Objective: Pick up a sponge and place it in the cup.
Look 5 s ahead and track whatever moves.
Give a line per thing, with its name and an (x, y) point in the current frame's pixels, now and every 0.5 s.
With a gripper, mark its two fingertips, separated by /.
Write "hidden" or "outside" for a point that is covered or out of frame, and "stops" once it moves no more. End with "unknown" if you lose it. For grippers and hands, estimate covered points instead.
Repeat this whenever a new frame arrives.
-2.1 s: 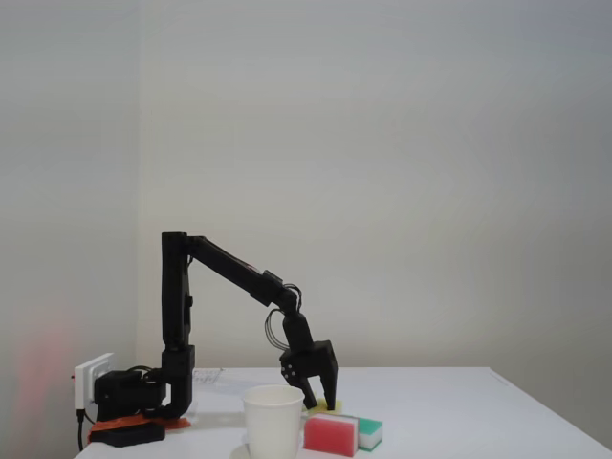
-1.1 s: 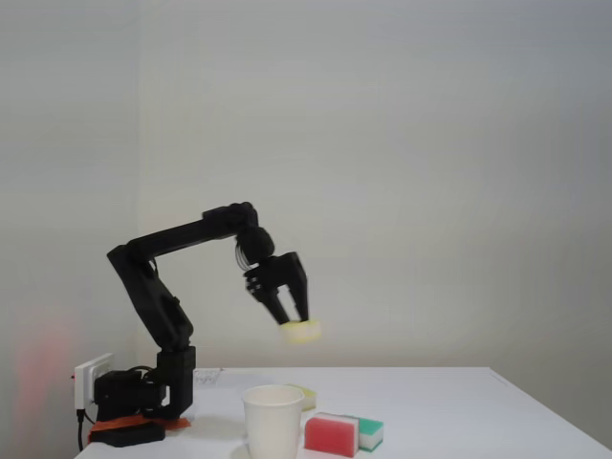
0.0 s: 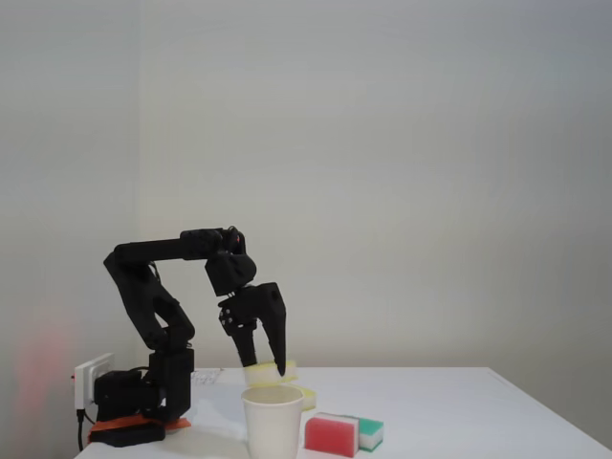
yellow sponge: (271, 374) (272, 387) stops
black gripper: (251, 371)/(282, 376) (234, 371)/(284, 361) (251, 353)/(273, 348) (256, 375)/(263, 374) (251, 403)/(257, 401) (249, 412)/(255, 409) stops

